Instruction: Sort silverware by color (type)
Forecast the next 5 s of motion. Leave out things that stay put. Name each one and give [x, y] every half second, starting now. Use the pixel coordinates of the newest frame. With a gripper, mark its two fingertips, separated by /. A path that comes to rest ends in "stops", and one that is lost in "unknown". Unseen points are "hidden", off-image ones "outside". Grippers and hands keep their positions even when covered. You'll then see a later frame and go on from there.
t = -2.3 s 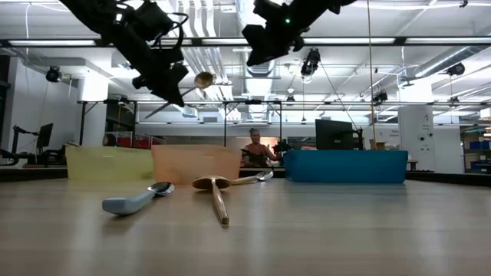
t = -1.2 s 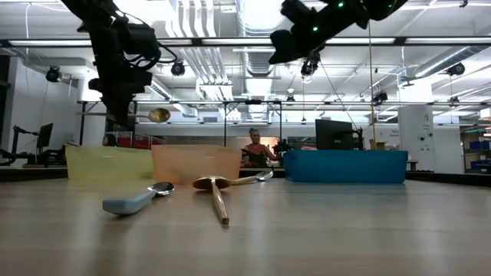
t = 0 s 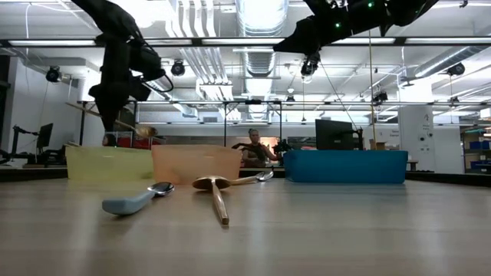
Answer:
gold spoon with thin handle: [114, 120] [107, 121] [106, 130] [106, 136] [107, 138] [109, 139] [111, 140] [112, 143] [116, 144] [122, 146] [123, 146]
robot's left gripper: [107, 128]/[107, 128] [99, 128]/[100, 128] [98, 137]/[99, 137] [98, 143]/[98, 142] [100, 144]/[101, 144] [103, 145]/[103, 145] [105, 146]/[106, 146] [106, 150]/[106, 150] [111, 151]/[111, 151] [116, 152]/[117, 152] [118, 152]/[119, 152]

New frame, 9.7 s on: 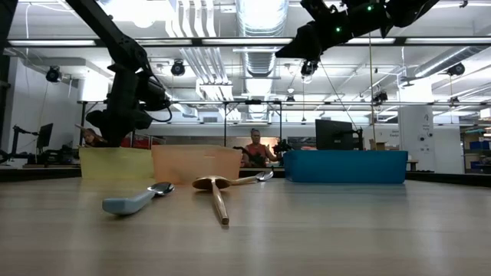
gold spoon with thin handle: [117, 146] [117, 147] [116, 147] [116, 148] [119, 153] [121, 156] stops
robot's left gripper: [110, 153]/[110, 153] [110, 153]/[111, 153] [109, 153]/[110, 153] [109, 153]/[110, 153] [106, 153]/[112, 153] [107, 147]/[114, 146] [128, 127]/[135, 126] [163, 103]/[169, 101] [185, 97]/[190, 93] [188, 95]/[194, 89] [184, 87]/[189, 79]

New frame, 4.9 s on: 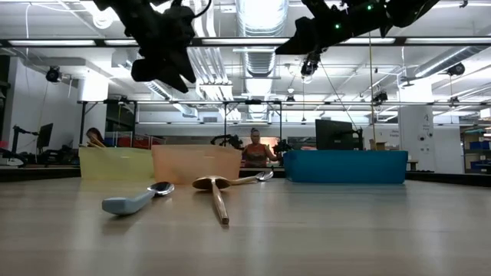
spoon with blue-grey handle: [138, 199] [138, 199] [138, 199] [138, 199] [138, 199] [138, 199] [137, 199] [132, 199] [126, 199] [87, 193] [77, 187]
robot's left gripper: [185, 90]/[191, 82] [171, 70]/[169, 59] [165, 77]/[160, 67] [163, 112]/[158, 103] [163, 123]/[160, 116] [165, 165]/[161, 164] [165, 183]/[162, 185] [167, 188]/[164, 190] [166, 189]/[164, 190] [166, 184]/[166, 184] [150, 170]/[150, 170]
robot's right gripper: [275, 53]/[277, 53] [272, 46]/[273, 47] [265, 22]/[266, 24] outside/[265, 1] outside stops

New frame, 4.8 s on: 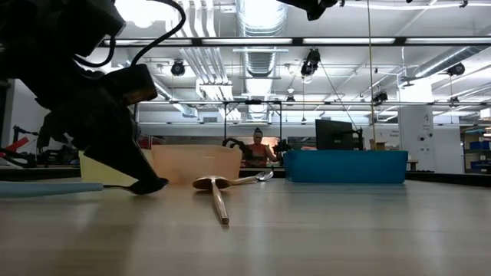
spoon with blue-grey handle: [75, 188] [79, 187] [82, 186] [82, 186] [82, 182] [83, 179] [128, 132] [168, 113] [189, 122] [199, 129] [200, 137]
robot's left gripper: [155, 181]/[155, 181] [153, 144]/[153, 144] [123, 157]/[122, 158] [104, 173]/[97, 176] [92, 194]/[86, 199] [93, 187]/[93, 188] [137, 125]/[136, 125] [181, 107]/[182, 107] [196, 119]/[197, 119] [205, 130]/[206, 130] [203, 131]/[204, 131]
robot's right gripper: outside outside outside outside outside outside outside/[267, 0] [274, 29]/[275, 31] [282, 49]/[283, 49] [286, 54]/[286, 54] [285, 56]/[286, 56]

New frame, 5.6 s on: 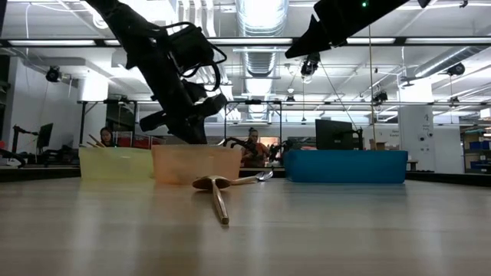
spoon with blue-grey handle: [197, 149] [192, 156] [189, 162] [189, 165] [189, 169] [189, 173] stops
robot's left gripper: [202, 146]/[203, 146] [201, 153]/[202, 153] [199, 162]/[201, 161] [198, 162]/[200, 162] [197, 162]/[201, 162] [203, 146]/[207, 145] [213, 82]/[215, 81] [200, 43]/[201, 42] [179, 18]/[178, 18] [161, 18]/[159, 17] outside
robot's right gripper: [285, 57]/[287, 57] [285, 60]/[287, 60] [286, 60]/[287, 60] [286, 60]/[287, 60] [286, 60]/[287, 60] [285, 58]/[286, 58] [275, 34]/[277, 36] [270, 39]/[273, 44] [241, 68]/[245, 74] [227, 85]/[233, 88] [234, 101]/[235, 101]

